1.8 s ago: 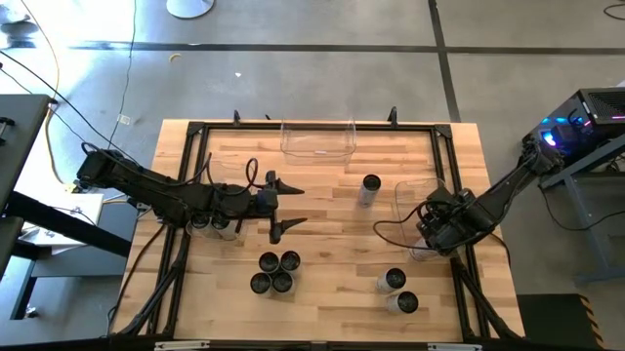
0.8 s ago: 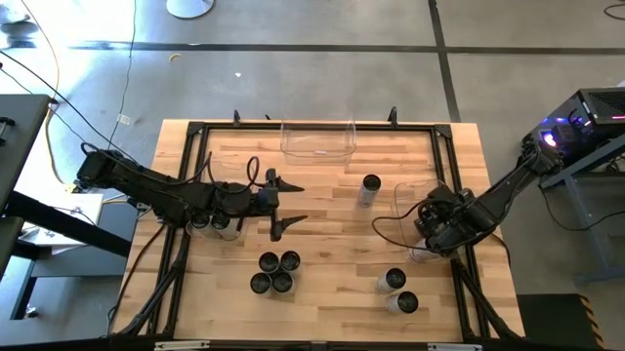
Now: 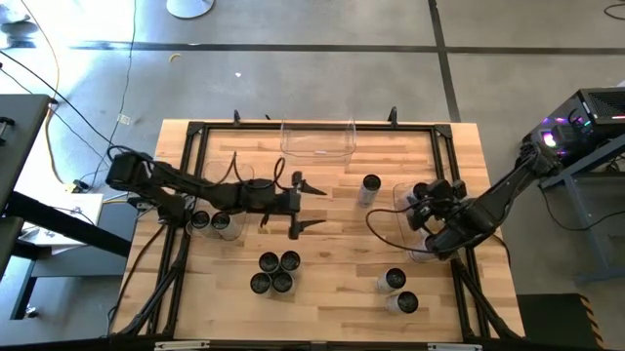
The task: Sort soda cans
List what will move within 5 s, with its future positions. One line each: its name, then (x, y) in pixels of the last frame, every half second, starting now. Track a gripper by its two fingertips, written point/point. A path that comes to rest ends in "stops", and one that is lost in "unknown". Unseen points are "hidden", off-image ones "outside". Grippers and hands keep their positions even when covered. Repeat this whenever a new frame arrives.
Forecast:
white soda can with black top: (415, 196) (398, 189) (376, 205) (355, 206) (344, 200) (335, 201) stops
robot's left gripper: (327, 195)/(326, 220) (336, 193)/(332, 218) (337, 190)/(333, 216) (337, 192)/(332, 218) (337, 192)/(332, 218) (337, 195)/(332, 219) (336, 194)/(333, 212) (334, 190)/(333, 208) stops
robot's right gripper: (409, 197)/(423, 187) (396, 193)/(408, 178) (375, 218)/(382, 197) (354, 216)/(360, 195) (341, 209)/(349, 189) (331, 209)/(339, 189) (331, 210)/(338, 190) (332, 208)/(339, 186) (340, 204)/(346, 180) (342, 207)/(348, 182) (343, 217)/(345, 192)

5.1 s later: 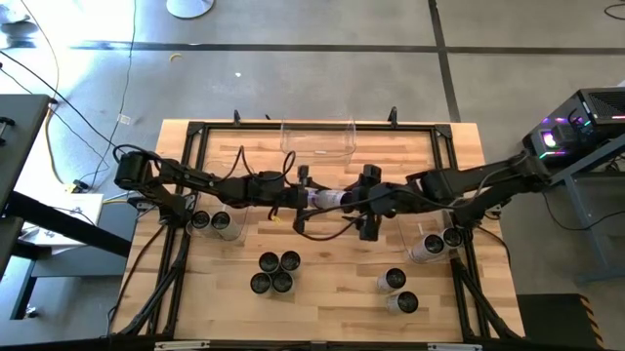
white soda can with black top: (331, 199) (329, 201) (381, 194) (398, 203) (416, 211) (430, 219) stops
robot's left gripper: (331, 190)/(330, 207) (331, 192)/(330, 210) (328, 179)/(328, 203) stops
robot's right gripper: (342, 218)/(344, 193) (339, 215)/(341, 198) (389, 204)/(395, 187) (410, 209)/(417, 195) (428, 216)/(436, 204) (432, 220)/(440, 208) (429, 221)/(436, 208) (432, 218)/(439, 204) (434, 222)/(440, 207) (431, 218)/(438, 200) (428, 210)/(436, 193)

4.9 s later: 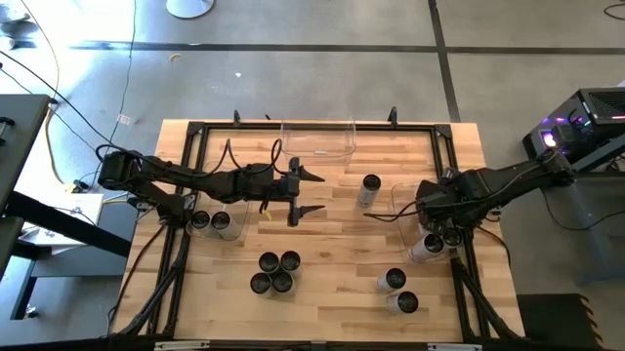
robot's right gripper: (429, 211)/(436, 194) (427, 210)/(437, 194) (425, 204)/(437, 187) (424, 200)/(438, 185) (424, 203)/(440, 186) (422, 208)/(436, 189) (423, 210)/(435, 190) (421, 204)/(435, 185) (428, 210)/(440, 192) (429, 212)/(439, 200) (432, 225)/(442, 213)

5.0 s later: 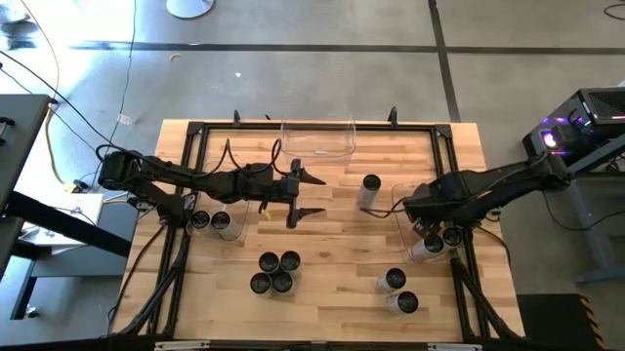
robot's left gripper: (326, 184)/(325, 209) (326, 184)/(325, 209) (326, 184)/(325, 209) (325, 183)/(324, 208) (325, 183)/(324, 207) (324, 180)/(324, 204) (322, 174)/(323, 199) (300, 199)/(296, 225) (261, 236)/(255, 265) (247, 275)/(245, 302) (256, 272)/(264, 296)
robot's right gripper: (432, 225)/(442, 213) (436, 230)/(448, 219) (436, 234)/(451, 220) (431, 232)/(446, 218) (436, 242)/(450, 228) (440, 245)/(456, 232) (453, 251)/(469, 240) (398, 236)/(404, 219) (318, 286)/(318, 258) (306, 287)/(306, 259) (308, 299)/(307, 271)

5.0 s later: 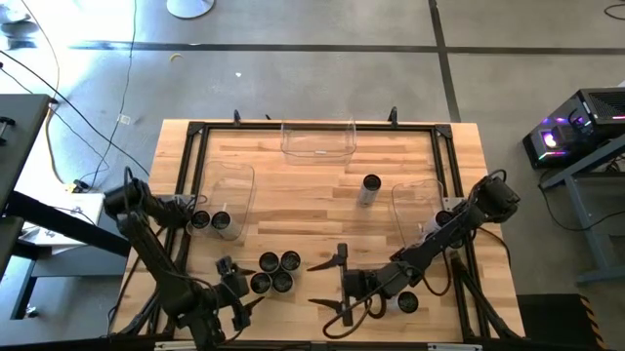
white soda can with black top: (262, 285) (259, 284) (252, 286) (281, 271) (310, 255) (333, 243) stops
robot's left gripper: (256, 272)/(264, 296) (264, 270)/(273, 289) (249, 283)/(251, 303) (288, 215)/(287, 236) (333, 230)/(327, 247) (343, 235)/(336, 254) (342, 233)/(335, 253) (331, 228)/(324, 252) (265, 210)/(268, 235) (252, 216)/(257, 240) (252, 215)/(257, 239)
robot's right gripper: (308, 299)/(307, 271) (304, 290)/(304, 263) (324, 288)/(323, 260) (341, 298)/(341, 271) (360, 302)/(364, 276) (343, 294)/(348, 270) (339, 292)/(344, 269) (330, 284)/(332, 260) (324, 248)/(324, 224) (327, 251)/(326, 229) (328, 245)/(330, 229)

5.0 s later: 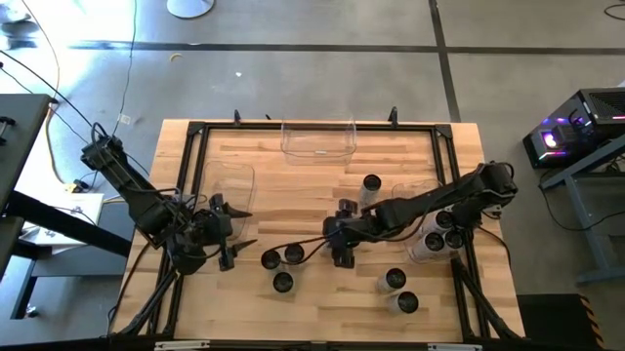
white soda can with black top: (333, 243) hidden hidden hidden (422, 232) stops
silver soda can with black top: (369, 190) (369, 190) (369, 190) (369, 190) (369, 190) (369, 190) (369, 190) (369, 190) (368, 190) (359, 188) (333, 179)
robot's left gripper: (252, 215)/(257, 239) (252, 215)/(257, 239) (251, 218)/(256, 242) (251, 216)/(256, 241) (251, 217)/(256, 241) (263, 224)/(266, 248) (300, 173)/(303, 193) (303, 168)/(307, 189) (301, 181)/(306, 202) (301, 172)/(306, 192) (310, 159)/(318, 178)
robot's right gripper: (328, 245)/(330, 229) (381, 224)/(390, 208) (407, 215)/(419, 204) (412, 227)/(423, 217) (405, 225)/(421, 210) (345, 242)/(350, 217) (363, 178)/(376, 161) (370, 187)/(377, 167) (364, 192)/(371, 174) (354, 192)/(359, 178) (329, 163)/(336, 149)

